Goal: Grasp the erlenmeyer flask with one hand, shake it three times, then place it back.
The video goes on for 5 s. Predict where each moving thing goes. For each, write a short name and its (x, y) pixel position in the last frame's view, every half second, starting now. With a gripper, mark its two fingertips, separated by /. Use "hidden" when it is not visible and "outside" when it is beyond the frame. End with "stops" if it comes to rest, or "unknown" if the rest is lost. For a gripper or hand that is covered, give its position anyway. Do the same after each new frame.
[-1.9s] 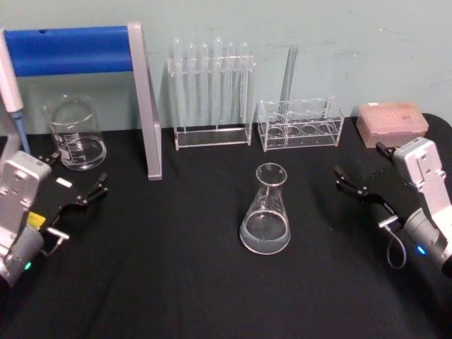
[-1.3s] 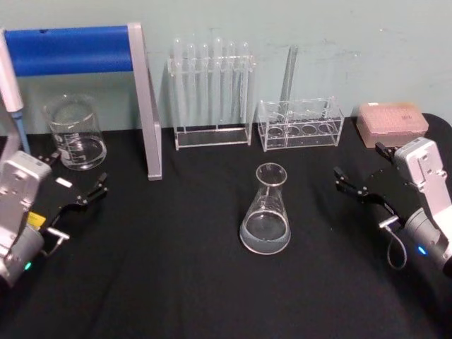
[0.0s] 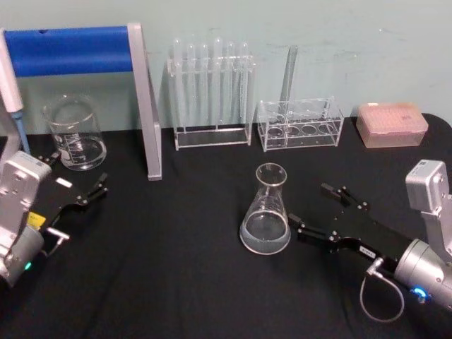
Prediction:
glass erlenmeyer flask: (266, 213) (266, 213) (266, 213) (266, 213) (266, 213) (266, 213) (266, 213) (269, 202) (273, 187) (276, 175) (276, 173)
robot's right gripper: (293, 216)/(325, 187) (277, 214)/(308, 184) (260, 206)/(290, 177) (252, 195)/(281, 167) (250, 193)/(280, 165) (252, 191)/(277, 167) (258, 185)/(272, 172) (259, 180)/(273, 167) (265, 155)/(280, 142) (269, 142)/(285, 129) (269, 140)/(285, 127)

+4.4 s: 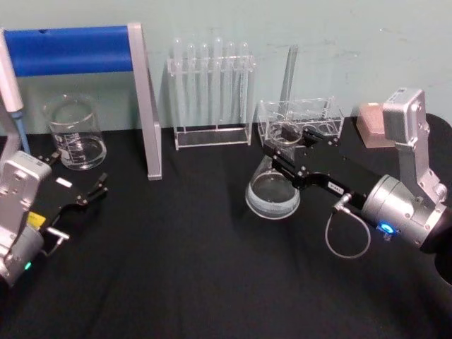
glass erlenmeyer flask: (276, 175) (276, 173) (276, 174) (274, 175) (273, 176) (273, 177) (273, 177) (238, 204) (196, 256) (194, 252) (256, 194)
robot's right gripper: (269, 143)/(284, 130) (269, 140)/(285, 127) (269, 140)/(284, 128) (268, 142)/(283, 130) (267, 143)/(282, 130) (266, 143)/(282, 131) (267, 143)/(282, 131) (229, 172)/(243, 157) (180, 226)/(192, 205) (177, 227)/(189, 205) (244, 151)/(260, 137)

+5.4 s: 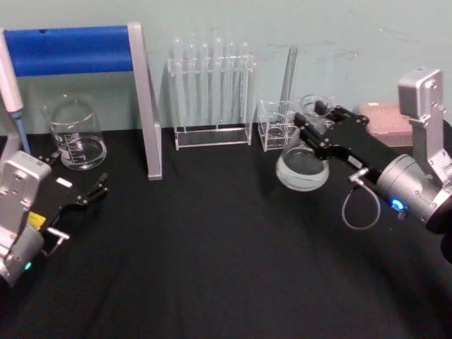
glass erlenmeyer flask: (306, 147) (309, 145) (238, 189) (201, 232) (246, 190) (296, 154) (313, 144) (268, 168) (235, 189) (228, 199) (246, 188)
robot's right gripper: (300, 116)/(318, 106) (305, 113)/(323, 104) (230, 157)/(245, 142) (187, 203)/(200, 183) (223, 161)/(237, 146) (293, 121)/(310, 110) (316, 111)/(334, 102) (263, 131)/(279, 119) (198, 184)/(212, 166) (185, 204)/(198, 184) (233, 156)/(248, 141)

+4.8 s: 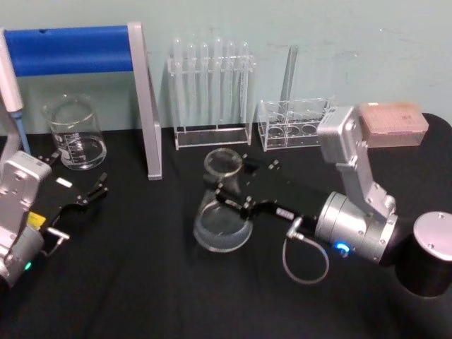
glass erlenmeyer flask: (223, 205) (281, 162) (308, 148) (288, 155) (251, 178) (245, 194) (239, 210) (236, 220) (235, 226) (234, 229) (234, 230)
robot's right gripper: (208, 177)/(222, 160) (269, 132)/(286, 120) (301, 118)/(318, 108) (281, 125)/(298, 114) (240, 148)/(256, 134) (234, 164)/(249, 150) (228, 181)/(242, 167) (224, 195)/(238, 181) (224, 201)/(238, 188) (221, 204)/(240, 185) (217, 211)/(247, 181)

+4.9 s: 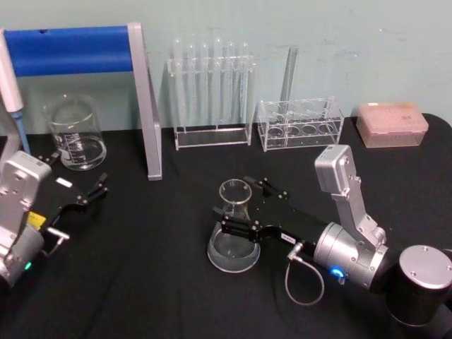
robot's right gripper: (217, 209)/(246, 181) (239, 226)/(265, 192) (293, 179)/(328, 154) (297, 159)/(337, 138) (296, 163)/(336, 141) stops

